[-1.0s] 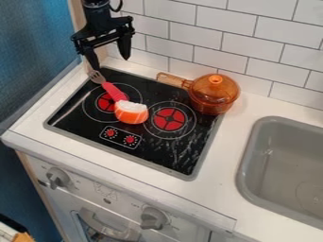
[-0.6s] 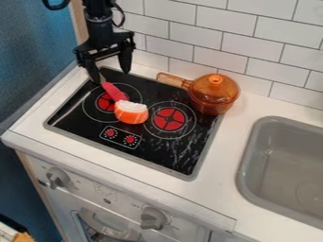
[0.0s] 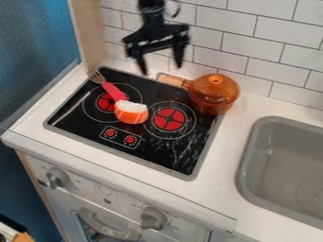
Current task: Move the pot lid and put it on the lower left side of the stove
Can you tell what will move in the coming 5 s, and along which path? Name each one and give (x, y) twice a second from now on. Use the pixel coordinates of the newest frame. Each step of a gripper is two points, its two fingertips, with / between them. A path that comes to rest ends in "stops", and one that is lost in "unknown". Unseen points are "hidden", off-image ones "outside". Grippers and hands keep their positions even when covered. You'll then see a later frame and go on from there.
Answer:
orange transparent pot lid: (215, 88) (215, 88) (215, 88) (218, 88) (219, 88) (180, 84) (142, 80) (105, 80) (70, 94) (74, 110) (77, 112)
black robot gripper: (145, 75)/(179, 68) (186, 71)/(219, 64) (198, 85)/(230, 82) (205, 84)/(227, 84) (208, 85)/(226, 84) (169, 80)/(188, 78) (131, 76)/(150, 72) (93, 75)/(112, 70) (60, 90)/(77, 85) (65, 107)/(82, 102) (67, 108)/(85, 101)

